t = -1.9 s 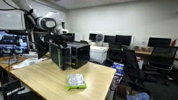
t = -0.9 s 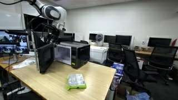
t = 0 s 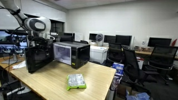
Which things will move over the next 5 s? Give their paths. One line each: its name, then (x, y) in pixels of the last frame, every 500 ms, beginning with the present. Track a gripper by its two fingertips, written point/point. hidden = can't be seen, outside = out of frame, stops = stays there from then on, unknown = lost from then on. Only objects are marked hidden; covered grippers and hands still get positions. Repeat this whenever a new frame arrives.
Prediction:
green and white packet: (76, 82) (76, 82) (76, 82) (76, 82) (76, 82) (76, 82) (76, 82) (76, 82) (76, 82) (78, 78) (73, 76)
gripper: (46, 57)/(39, 55) (45, 57)/(37, 57) (52, 60)/(45, 60) (57, 62)/(51, 63) (62, 67)/(54, 69) (68, 69)/(58, 72) (71, 72)/(62, 75) (72, 75)/(62, 79) (77, 81)/(67, 85) (79, 80)/(73, 83) (73, 78)/(70, 80)

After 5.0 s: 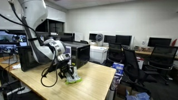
green and white packet: (73, 76) (60, 74) (57, 67) (60, 59) (60, 55) (60, 54) (60, 56) (60, 59) (60, 57) (60, 54) (63, 54)
gripper: (73, 78)/(70, 80) (61, 77)/(57, 79) (58, 70)/(55, 71) (61, 62)/(58, 64) (61, 55)/(58, 57) (62, 55)/(59, 57) (62, 52)/(60, 54) (62, 58)/(60, 60) (61, 56)/(60, 58) (61, 53)/(60, 55) (64, 52)/(63, 54)

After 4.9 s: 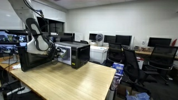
green and white packet: (62, 54) (65, 54) (66, 55) (66, 57) (66, 58) stops
gripper: (63, 52)/(62, 54) (67, 53)/(67, 55) (70, 54)/(69, 56) (71, 54)/(71, 57) (71, 53)/(69, 58) (70, 54)/(66, 59) (71, 54)/(65, 59) (72, 56)/(65, 61) (72, 62)/(64, 67) (66, 77)/(55, 81) (66, 85)/(57, 86)

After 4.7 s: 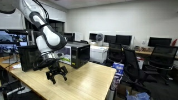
gripper: (66, 80)/(56, 83) (66, 86)/(58, 87) (64, 91)/(60, 87) (58, 97)/(56, 90) (54, 94)/(52, 86) (52, 92)/(49, 85) (52, 90)/(49, 85) (53, 89)/(49, 85) (56, 86)/(51, 82) (56, 81)/(52, 78) (54, 77)/(49, 73)

